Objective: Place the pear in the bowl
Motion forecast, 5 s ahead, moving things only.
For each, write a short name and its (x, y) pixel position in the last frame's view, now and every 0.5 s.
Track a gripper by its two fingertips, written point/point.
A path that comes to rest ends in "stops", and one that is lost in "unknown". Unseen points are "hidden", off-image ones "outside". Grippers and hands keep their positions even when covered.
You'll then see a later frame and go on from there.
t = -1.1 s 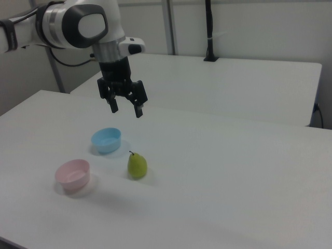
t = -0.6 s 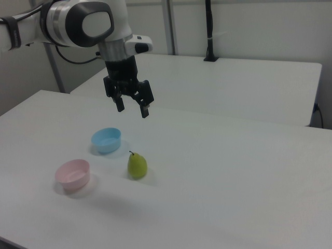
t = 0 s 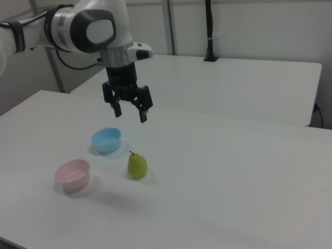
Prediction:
green pear: (137, 165) (137, 165) (137, 165) (136, 162) (134, 151) (113, 147) (84, 146) (70, 152) (71, 164) (72, 170) (72, 170)
gripper: (144, 121)/(120, 117) (141, 142)/(118, 139) (142, 155)/(120, 153) (145, 163)/(125, 162) (144, 158)/(129, 157) (123, 128)/(106, 127) (83, 130)/(66, 131) (80, 161)/(63, 163) (84, 160)/(61, 162) (97, 129)/(75, 129) (128, 115)/(107, 110)

